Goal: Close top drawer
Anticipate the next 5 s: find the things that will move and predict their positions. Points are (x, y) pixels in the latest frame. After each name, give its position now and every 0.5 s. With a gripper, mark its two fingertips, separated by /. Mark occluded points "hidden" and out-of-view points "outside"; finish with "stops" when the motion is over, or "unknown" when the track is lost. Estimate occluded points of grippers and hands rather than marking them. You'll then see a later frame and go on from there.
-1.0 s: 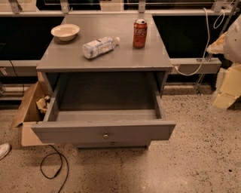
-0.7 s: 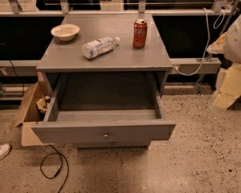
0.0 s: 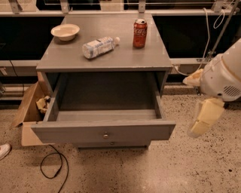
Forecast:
grey top drawer: (106, 106) (106, 106) (106, 106) (106, 106) (106, 106) (106, 106) (106, 106) (106, 106) (106, 104) (106, 101) (106, 98)
robot gripper with yellow fingers: (184, 81)/(191, 135) (172, 102)/(179, 142) (160, 122)/(166, 150) (150, 136)/(155, 153) (144, 138)/(147, 147) (140, 139)/(141, 142) (139, 138)/(140, 141) (138, 135)/(139, 138) (138, 131)/(139, 135) (137, 128)/(138, 131) (136, 123)/(137, 126)

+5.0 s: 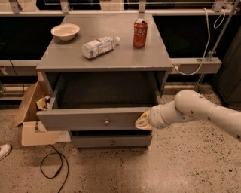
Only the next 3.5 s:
grey top drawer: (106, 98) (106, 95) (107, 92) (107, 89) (107, 87) (107, 85) stops
robot gripper with yellow fingers: (136, 123)/(137, 126) (135, 119)/(136, 121) (136, 114)/(137, 116) (135, 109)/(136, 112) (133, 106)/(134, 109) (132, 104)/(134, 107) stops

